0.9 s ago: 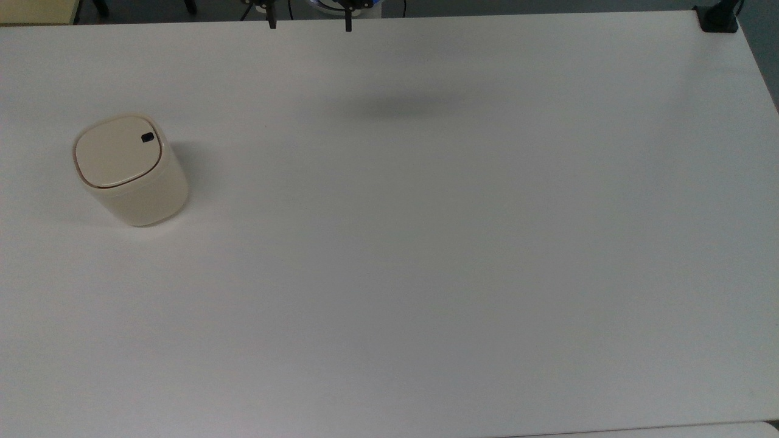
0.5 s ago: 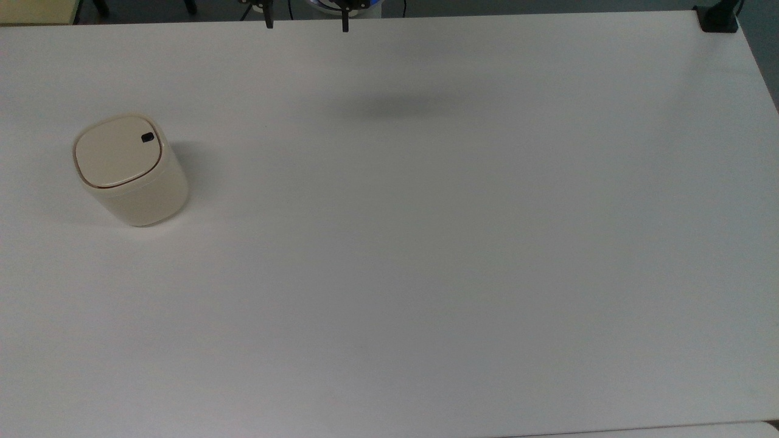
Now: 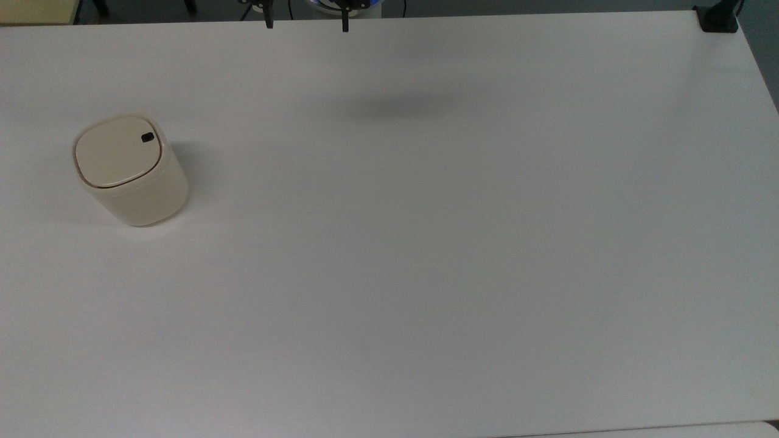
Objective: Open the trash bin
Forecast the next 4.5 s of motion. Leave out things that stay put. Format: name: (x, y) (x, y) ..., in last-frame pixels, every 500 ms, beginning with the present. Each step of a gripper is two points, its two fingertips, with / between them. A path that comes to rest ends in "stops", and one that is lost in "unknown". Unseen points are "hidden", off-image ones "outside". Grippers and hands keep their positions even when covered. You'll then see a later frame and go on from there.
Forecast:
gripper: (274, 26)/(343, 30) (283, 31)/(334, 33) (305, 35)/(314, 36) (295, 39)/(296, 39) (219, 64)/(220, 64) (143, 116)/(144, 117) (134, 141)/(134, 141) (136, 142)/(136, 143) (227, 91)/(229, 91) (286, 57)/(297, 58)

